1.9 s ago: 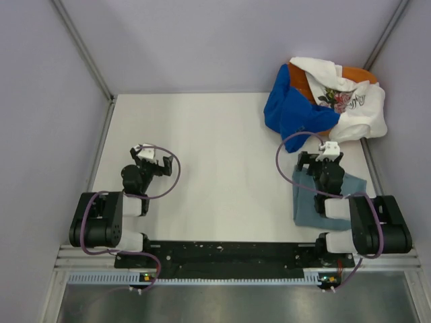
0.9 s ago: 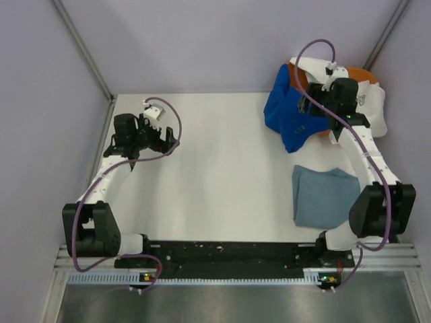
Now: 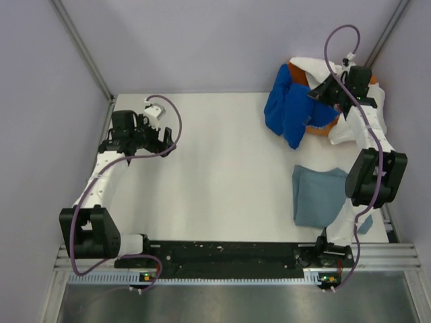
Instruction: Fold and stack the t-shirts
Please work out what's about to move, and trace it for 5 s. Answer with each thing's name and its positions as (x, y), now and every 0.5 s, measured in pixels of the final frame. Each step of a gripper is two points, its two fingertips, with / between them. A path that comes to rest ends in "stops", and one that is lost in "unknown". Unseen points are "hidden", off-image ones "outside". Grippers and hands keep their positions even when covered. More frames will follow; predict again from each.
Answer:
blue printed t-shirt: (294, 109) (303, 81) (255, 136) (214, 188) (215, 197) (218, 196) (218, 197) (218, 180) (217, 149) (225, 124) (238, 150)
robot's left gripper: (159, 137)/(175, 146) (158, 130)/(174, 139) (143, 125)/(162, 133) (145, 129)/(154, 134) (188, 197)/(190, 212) (195, 224)/(192, 240) (195, 227)/(194, 238) (190, 224)/(190, 224) (171, 150)/(171, 150) (130, 99)/(130, 99) (139, 120)/(139, 120)
robot's right gripper: (307, 94)/(307, 94) (316, 32)/(316, 32) (260, 77)/(259, 76) (230, 143)/(230, 143) (259, 109)/(267, 106) (235, 148)/(246, 141) (221, 162)/(228, 151) (225, 149)/(225, 149) (253, 103)/(254, 103) (292, 74)/(292, 74) (302, 61)/(302, 60)

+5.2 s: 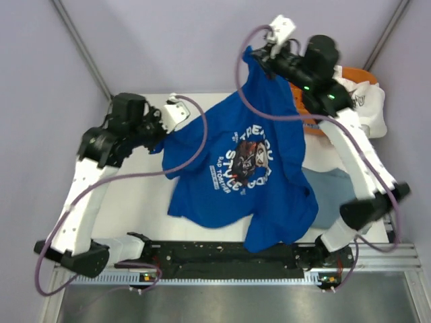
blue printed t-shirt: (244, 163) (218, 160) (215, 160) (215, 160) (215, 160) (216, 160) (216, 157) (213, 151) (209, 147) (199, 170) (205, 111)
robot's left gripper: (162, 132)/(162, 132) (156, 105)/(156, 106) (157, 124)/(170, 139) (159, 193)/(162, 212) (161, 193)/(163, 204) (162, 198)/(162, 198) (160, 194)/(160, 194) (154, 189)/(154, 189) (126, 158)/(126, 158) (114, 136)/(114, 136) (108, 52)/(108, 52)
robot's right gripper: (252, 52)/(252, 52) (231, 83)/(240, 77) (248, 130)/(266, 116) (257, 202)/(258, 181) (266, 219)/(263, 200) (264, 220)/(260, 202) (265, 230)/(259, 212) (263, 208)/(263, 208) (285, 152)/(285, 151) (285, 97)/(285, 97) (280, 3)/(281, 3)

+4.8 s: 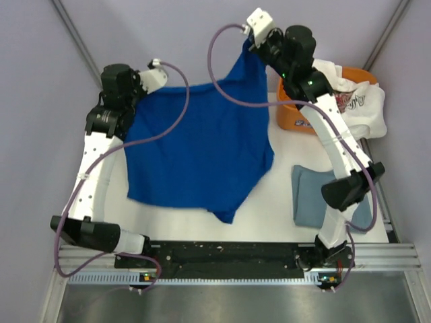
blue printed t-shirt: (202, 140) (212, 54) (208, 128) (209, 169) (209, 177) (206, 168) (205, 164) (205, 164) (205, 164) (205, 159) (204, 154)
robot's left gripper: (120, 84)/(120, 84) (105, 47)/(105, 47) (142, 159)/(143, 163) (138, 207)/(139, 222) (137, 210)/(138, 224) (136, 190)/(137, 203) (130, 159)/(133, 174) (118, 198)/(120, 214) (116, 207)/(117, 215) (111, 186)/(111, 186) (117, 166)/(117, 166)
robot's right gripper: (258, 37)/(258, 37) (302, 3)/(302, 2) (265, 167)/(265, 167) (266, 196)/(266, 196) (269, 201)/(269, 201) (263, 202)/(263, 202) (257, 195)/(257, 195) (257, 195)/(257, 194) (257, 195)/(257, 194) (263, 180)/(263, 180) (259, 153)/(259, 152)

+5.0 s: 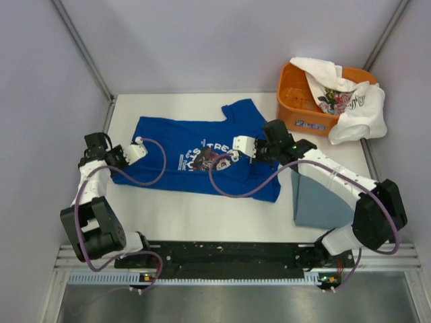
robot's left gripper: (117, 166)/(117, 166) (122, 156)/(122, 156) (119, 151)/(124, 158) (113, 144)/(121, 152) (119, 170)/(125, 176) (118, 169)/(124, 175) (118, 169)/(124, 175) (118, 169)/(124, 175) (117, 168)/(125, 175) (125, 166)/(131, 179) (127, 170)/(132, 181)
robot's right gripper: (259, 152)/(259, 152) (263, 145)/(263, 145) (261, 145)/(261, 143) (249, 126)/(254, 119) (237, 163)/(240, 159) (240, 167)/(240, 167) (235, 151)/(235, 151) (229, 144)/(229, 144) (223, 135)/(227, 130) (244, 149)/(256, 143) (262, 187)/(274, 187)

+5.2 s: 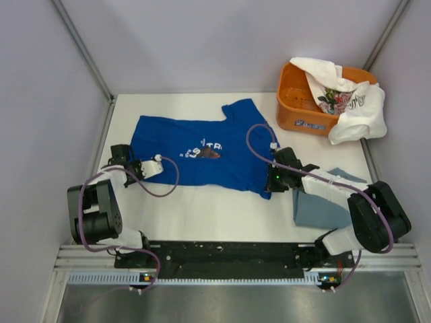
blue printed t-shirt: (203, 151) (204, 161) (205, 176) (205, 182) stops
robot's left gripper: (130, 177)/(130, 178) (125, 196)/(125, 196) (122, 222)/(123, 225) (113, 164)/(125, 177) (113, 149)/(126, 154) (117, 151)/(129, 154) (125, 158)/(135, 159) (129, 158)/(130, 159) (131, 158)/(131, 158) (131, 162)/(131, 162) (129, 161)/(129, 161)
robot's right gripper: (266, 189)/(266, 189) (274, 192)/(274, 192) (279, 207)/(280, 207) (271, 162)/(283, 163) (233, 111)/(245, 108) (228, 117)/(239, 117) (229, 125)/(229, 125) (232, 122)/(232, 122) (226, 111)/(236, 110) (227, 125)/(240, 121) (234, 131)/(238, 129)

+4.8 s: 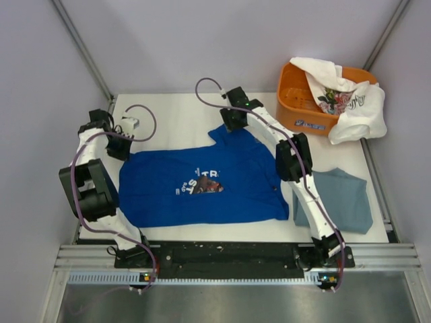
blue printed t-shirt: (205, 182) (205, 183) (204, 191) (203, 198) stops
robot's left gripper: (129, 160)/(129, 160) (127, 159)/(127, 159) (124, 171)/(124, 171) (123, 191)/(131, 205) (132, 185)/(138, 200) (139, 192)/(140, 195) (137, 187)/(137, 187) (130, 153)/(130, 153) (132, 190)/(132, 190) (140, 181)/(143, 194) (227, 178)/(229, 187)
robot's right gripper: (230, 131)/(241, 127) (239, 135)/(239, 134) (258, 152)/(258, 152) (263, 186)/(263, 186) (263, 184)/(263, 184) (264, 185)/(264, 185) (265, 180)/(265, 180) (263, 160)/(263, 160) (262, 194)/(262, 194) (267, 195)/(276, 194) (263, 181)/(271, 182)

